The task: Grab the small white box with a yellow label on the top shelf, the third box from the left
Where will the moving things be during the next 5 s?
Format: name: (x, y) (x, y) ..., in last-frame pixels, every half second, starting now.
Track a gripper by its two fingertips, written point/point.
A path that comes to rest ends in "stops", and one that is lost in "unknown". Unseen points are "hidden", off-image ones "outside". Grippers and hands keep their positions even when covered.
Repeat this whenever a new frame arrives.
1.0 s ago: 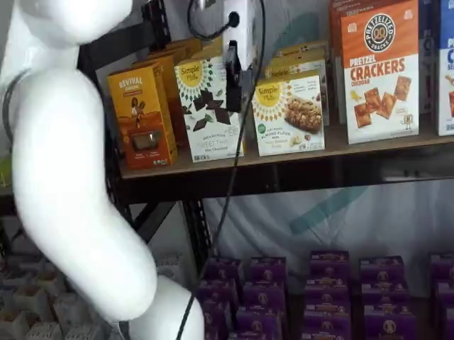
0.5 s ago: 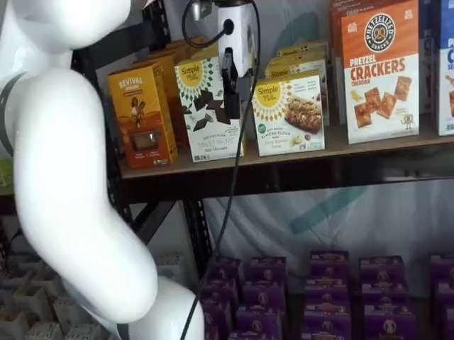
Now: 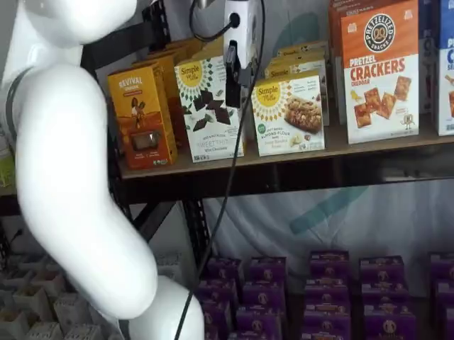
gripper: (234, 105)/(244, 84) (249, 95)/(258, 69) (260, 103)/(267, 78) (263, 105)/(269, 84) (268, 107)/(274, 88) (270, 109)/(276, 91) (270, 109)/(275, 94) (271, 109)/(275, 97) (271, 109)/(274, 99) stops

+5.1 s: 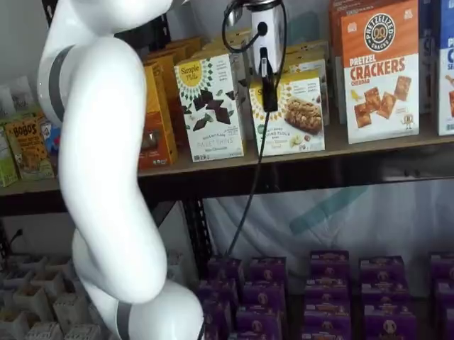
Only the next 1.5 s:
white and yellow almond flour bars box: (288, 114) (275, 115) (268, 128) (264, 136)
gripper: (271, 108)/(274, 101) (259, 107)/(262, 100) (248, 121)/(252, 115) (245, 129)/(249, 122)

